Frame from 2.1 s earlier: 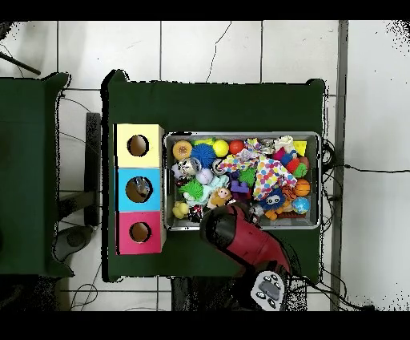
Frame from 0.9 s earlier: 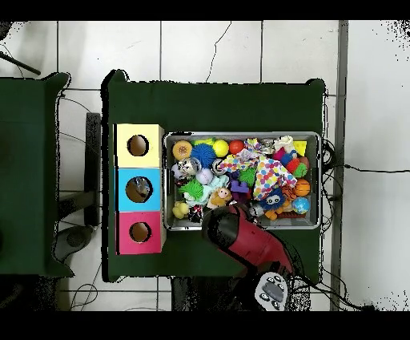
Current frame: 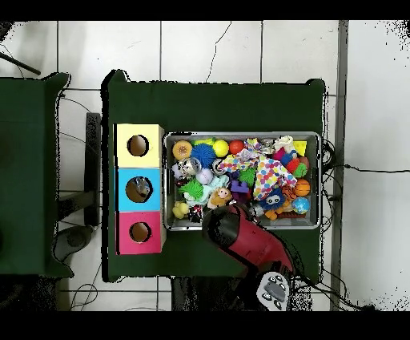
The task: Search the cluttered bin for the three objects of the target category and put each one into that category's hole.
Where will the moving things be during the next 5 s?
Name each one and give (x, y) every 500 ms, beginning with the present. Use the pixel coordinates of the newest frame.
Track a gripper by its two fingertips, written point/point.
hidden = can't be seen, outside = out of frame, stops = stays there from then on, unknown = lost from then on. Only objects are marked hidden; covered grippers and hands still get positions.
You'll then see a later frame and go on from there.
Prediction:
gripper: (244, 204)/(254, 212) (248, 208)/(259, 215) (259, 210)/(271, 216) (284, 210)/(296, 219) (290, 209)/(302, 219) (279, 208)/(291, 217) (279, 210)/(291, 218) (284, 212)/(295, 221) (277, 213)/(288, 221) (277, 220)/(288, 229) (280, 228)/(291, 237)

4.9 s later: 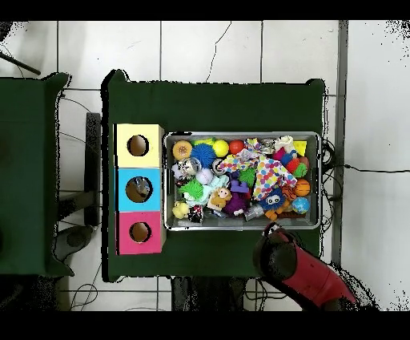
gripper: (281, 227)/(292, 236) (277, 232)/(287, 240) (276, 229)/(286, 238) (263, 221)/(271, 231) (246, 222)/(253, 233) (242, 220)/(247, 232) (240, 219)/(244, 231) (237, 218)/(241, 230) (238, 216)/(242, 228) (237, 217)/(241, 229) (234, 219)/(238, 231)

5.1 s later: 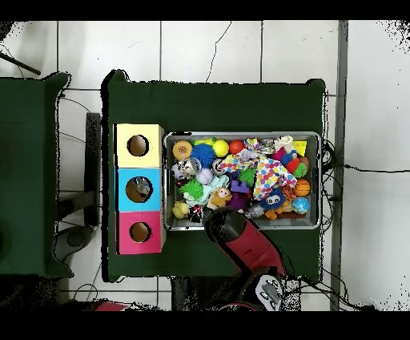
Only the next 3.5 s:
gripper: (233, 220)/(238, 231) (236, 220)/(240, 232) (234, 227)/(238, 239) (234, 225)/(239, 238) (234, 222)/(238, 234) (235, 218)/(239, 230) (238, 214)/(242, 226) (243, 207)/(247, 219)

